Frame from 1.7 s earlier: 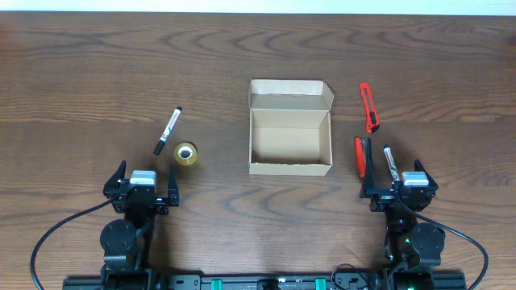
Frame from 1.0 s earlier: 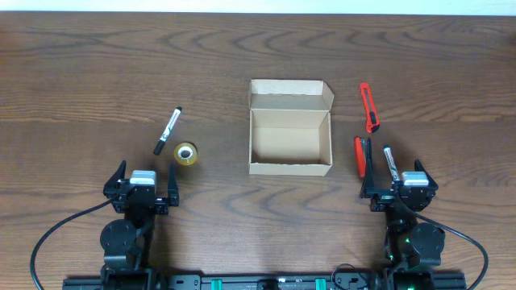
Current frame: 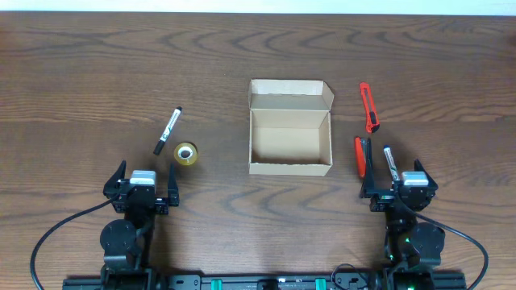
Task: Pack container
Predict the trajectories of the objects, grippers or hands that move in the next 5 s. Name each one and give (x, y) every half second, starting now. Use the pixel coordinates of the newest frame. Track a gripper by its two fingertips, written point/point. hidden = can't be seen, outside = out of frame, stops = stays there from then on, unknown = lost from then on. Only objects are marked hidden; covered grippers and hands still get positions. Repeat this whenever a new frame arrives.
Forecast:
blue-capped marker: (393, 172) (393, 172) (393, 172) (393, 172) (393, 172) (393, 172) (393, 172) (393, 172) (392, 170) (387, 165) (374, 136)
robot's right gripper: (370, 162)/(414, 162) (368, 162)/(408, 166) (364, 129)/(408, 123) (396, 127)/(437, 123) (389, 161)/(422, 155) (395, 166)/(424, 160) (383, 175)/(409, 170) (380, 174)/(404, 170) (388, 172)/(394, 171) (387, 162)/(387, 162) (390, 114)/(390, 114)

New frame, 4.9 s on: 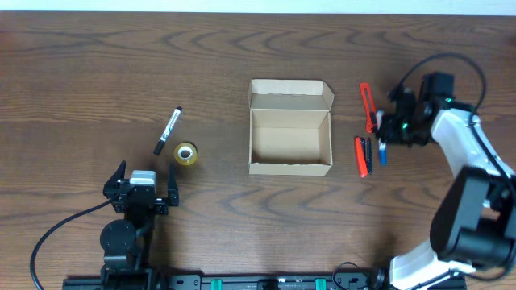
blue-capped marker: (381, 137) (344, 132) (307, 128) (289, 136) (290, 152) (292, 153) (291, 150) stops
robot's right gripper: (383, 133)/(383, 133) (355, 72)/(355, 72) (284, 123)/(284, 123) (284, 139)/(284, 139) (288, 154)/(288, 154) (289, 158)/(290, 147) (269, 110)/(281, 85) (376, 17)/(411, 14) (377, 87)/(406, 91) (366, 112)/(393, 108) (359, 124)/(384, 120)

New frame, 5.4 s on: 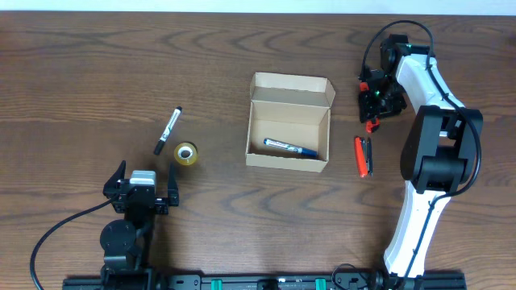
red utility knife: (368, 107) (364, 110) (357, 78) (322, 73) (295, 101) (297, 118) (293, 125) (291, 135) (289, 141) stops
robot's right gripper: (364, 121)/(379, 118) (369, 120)/(373, 119) (362, 110)/(366, 110) (342, 66)/(345, 62) (312, 106)/(313, 101) (311, 119)/(311, 115) (305, 131)/(306, 127) (302, 137)/(304, 131) (302, 138)/(304, 130) (299, 86)/(309, 71) (370, 56)/(402, 49)

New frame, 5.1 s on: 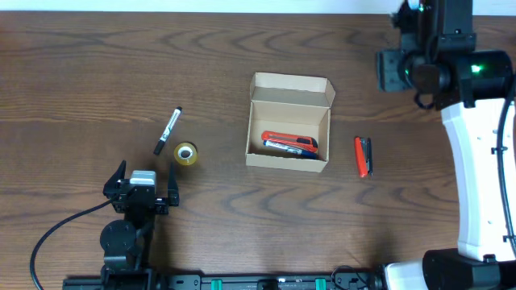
red and black stapler: (363, 156) (363, 156) (363, 156) (363, 156) (363, 156) (363, 156) (363, 156) (363, 156) (366, 157) (368, 155) (358, 107)
robot's right gripper: (379, 70)/(410, 66) (371, 138)/(404, 139) (359, 167)/(391, 168) (360, 165)/(391, 167) (360, 160)/(391, 162) (358, 156)/(387, 158) (358, 155)/(387, 157) (357, 158)/(385, 160) (363, 160)/(380, 161) (368, 158)/(370, 158) (363, 115)/(365, 115)

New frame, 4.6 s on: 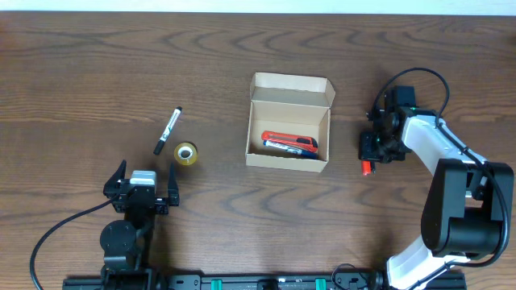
red and black stapler: (368, 155) (355, 95) (325, 95) (298, 124) (294, 135) (291, 141) (290, 143) stops
robot's left gripper: (126, 162)/(169, 165) (126, 162)/(169, 165) (126, 162)/(169, 165) (126, 162)/(169, 165) (126, 162)/(169, 165) (126, 162)/(169, 165) (126, 163)/(169, 164) (101, 166)/(145, 157) (133, 146)/(176, 146) (143, 119)/(182, 122) (132, 118)/(169, 125)
robot's right gripper: (367, 157)/(369, 157) (362, 94)/(364, 94) (298, 117)/(299, 114) (300, 126)/(301, 124) (294, 139)/(295, 137) (292, 148)/(293, 140) (291, 149)/(293, 135) (293, 86)/(305, 60) (401, 23)/(439, 13) (403, 46)/(438, 39) (399, 60)/(430, 54)

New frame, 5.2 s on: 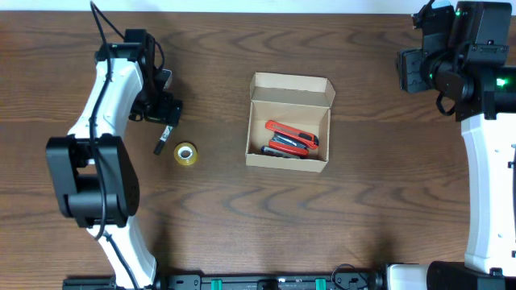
black-capped marker: (168, 130) (168, 130) (168, 130) (168, 130) (168, 130) (168, 130) (168, 130) (174, 133) (193, 94) (260, 102) (276, 101)
robot's left gripper: (137, 116)/(174, 124) (150, 115)/(181, 122) (155, 133)/(187, 139) (156, 130)/(182, 135) (151, 126)/(180, 133) (152, 128)/(180, 134) (158, 133)/(174, 136) (172, 144)/(173, 144) (190, 96)/(191, 96) (253, 105)/(253, 107) (271, 100)/(271, 101)

